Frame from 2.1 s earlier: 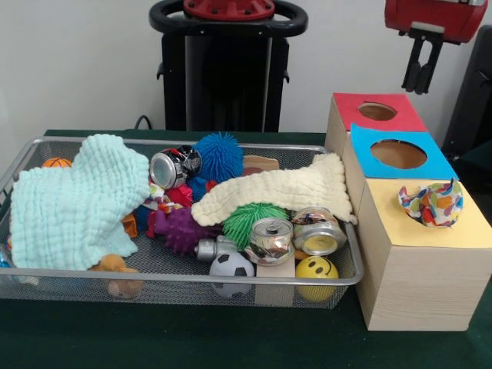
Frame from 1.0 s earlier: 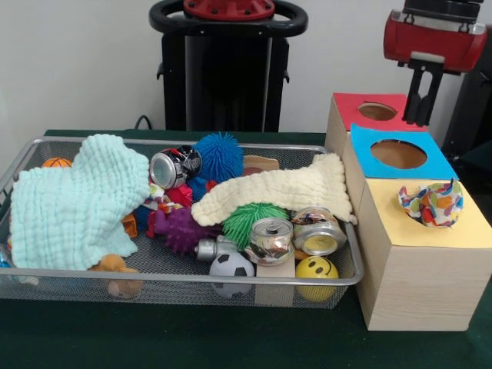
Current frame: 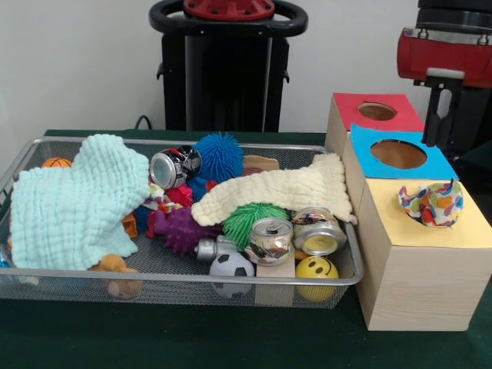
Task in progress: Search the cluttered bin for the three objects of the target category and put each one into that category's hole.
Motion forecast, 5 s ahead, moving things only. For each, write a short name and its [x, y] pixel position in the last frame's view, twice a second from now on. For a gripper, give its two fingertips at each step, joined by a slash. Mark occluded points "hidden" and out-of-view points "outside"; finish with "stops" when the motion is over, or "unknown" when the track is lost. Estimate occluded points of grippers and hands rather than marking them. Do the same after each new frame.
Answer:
gripper: [427, 144]/[427, 144] [450, 161]/[450, 161] [452, 185]/[452, 185] [421, 198]/[421, 198] [406, 198]/[406, 198] [400, 197]/[400, 197] [405, 197]/[405, 197] [408, 194]/[408, 194] [416, 198]/[416, 198] [413, 217]/[413, 217] [410, 235]/[410, 235]

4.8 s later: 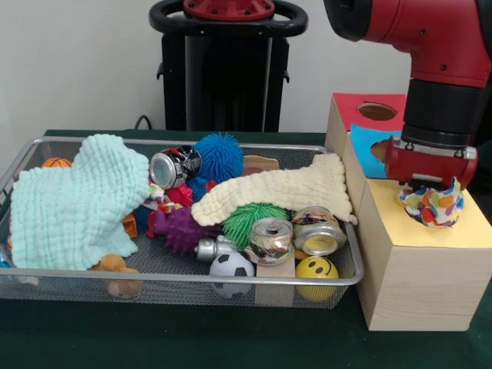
colorful polka-dot cloth: [433, 205] [433, 205] [435, 202] [438, 196] [438, 195] [438, 196] [438, 197] [438, 197] [436, 201] [438, 203] [439, 204]
gripper: [410, 229]/[410, 229] [411, 236]/[411, 236] [414, 215]/[414, 215] [421, 175]/[421, 175] [417, 163]/[417, 163] [421, 168]/[421, 168] [432, 169]/[432, 169] [423, 189]/[423, 189] [415, 219]/[415, 219] [419, 225]/[419, 225] [421, 218]/[421, 218]

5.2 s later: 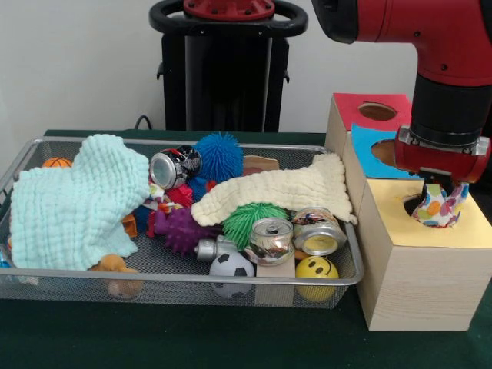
colorful polka-dot cloth: [439, 205] [440, 206] [440, 205] [442, 198] stops
gripper: [422, 218]/[422, 218] [421, 221]/[421, 221] [421, 221]/[421, 221] [421, 205]/[421, 205] [426, 180]/[426, 180] [426, 173]/[426, 173] [429, 155]/[429, 155] [444, 122]/[444, 122] [461, 142]/[461, 142] [464, 171]/[464, 171] [444, 185]/[444, 185]

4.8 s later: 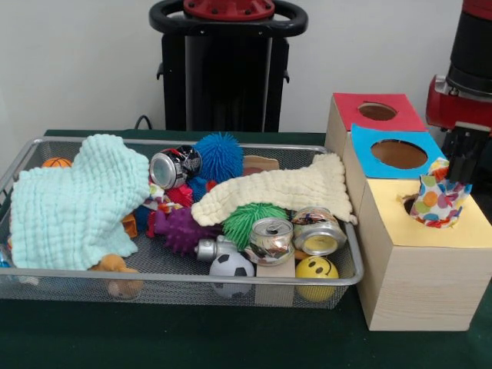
colorful polka-dot cloth: [441, 195] [442, 195] [440, 197] [438, 201] [438, 202] [439, 207] [440, 214] stops
gripper: [451, 181]/[451, 181] [437, 190]/[437, 190] [436, 206]/[436, 206] [419, 215]/[419, 215] [421, 215]/[421, 215] [416, 222]/[416, 222] [411, 238]/[411, 238] [404, 239]/[404, 239] [413, 205]/[413, 205] [425, 165]/[425, 165] [387, 142]/[387, 142]

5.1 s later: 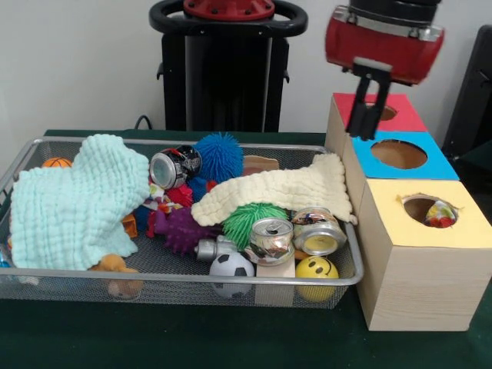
gripper: [357, 135]/[357, 135] [263, 103]/[263, 103] [230, 100]/[230, 100] [270, 139]/[270, 139] [284, 153]/[284, 153] [267, 156]/[267, 156] [254, 159]/[254, 159] [264, 163]/[252, 162] [279, 165]/[240, 162] [261, 144]/[220, 142] [231, 137]/[190, 135]

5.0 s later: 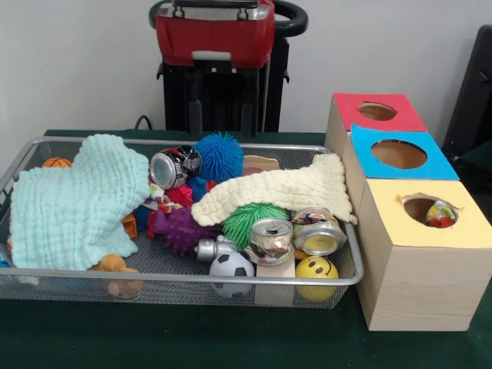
mint green towel: [78, 205] [78, 205] [78, 205] [78, 205] [78, 205] [78, 205] [78, 205] [78, 205] [80, 206] [87, 207] [88, 205]
gripper: [237, 137]/[196, 135] [208, 146]/[167, 144] [162, 177]/[124, 176] [141, 204]/[106, 205] [133, 209]/[99, 210] [117, 190]/[84, 191] [67, 180]/[34, 181] [58, 205]/[24, 205] [111, 222]/[80, 225] [120, 221]/[120, 221] [113, 219]/[113, 219]

